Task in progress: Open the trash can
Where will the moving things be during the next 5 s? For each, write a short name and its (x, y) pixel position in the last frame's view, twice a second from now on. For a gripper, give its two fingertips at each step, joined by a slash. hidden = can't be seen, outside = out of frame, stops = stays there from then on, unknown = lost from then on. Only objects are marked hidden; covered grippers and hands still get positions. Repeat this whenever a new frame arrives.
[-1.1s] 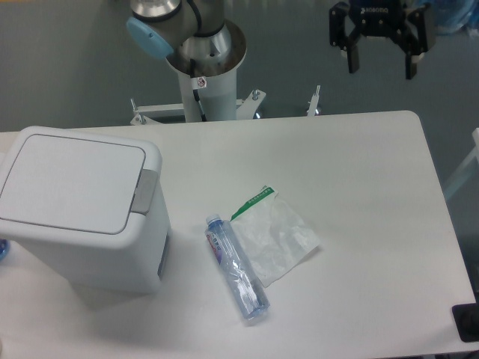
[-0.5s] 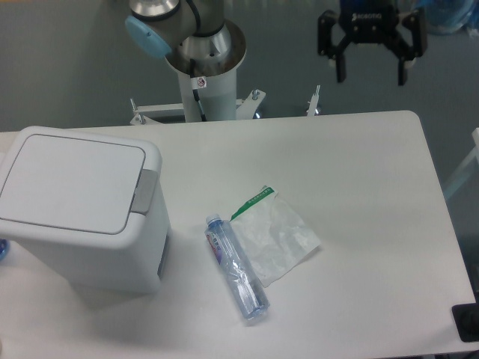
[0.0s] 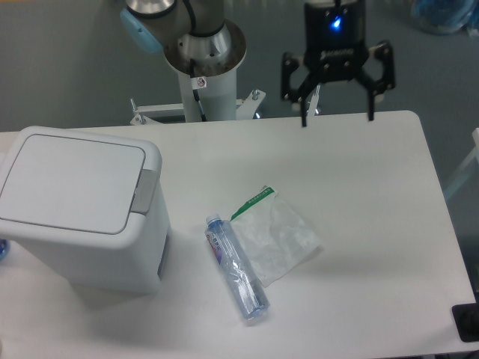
white trash can lid: (73, 183) (73, 183) (73, 183) (73, 183) (73, 183) (73, 183) (73, 183) (73, 183) (73, 183) (66, 176) (38, 159)
gripper: (371, 116)/(309, 123) (316, 158)/(259, 169) (261, 187)/(206, 196) (227, 195)/(173, 201) (215, 194)/(160, 198) (213, 195)/(158, 199) (213, 196)/(158, 201) (212, 195)/(158, 200) (209, 193)/(153, 196) (208, 195)/(154, 199) (209, 196)/(154, 200)

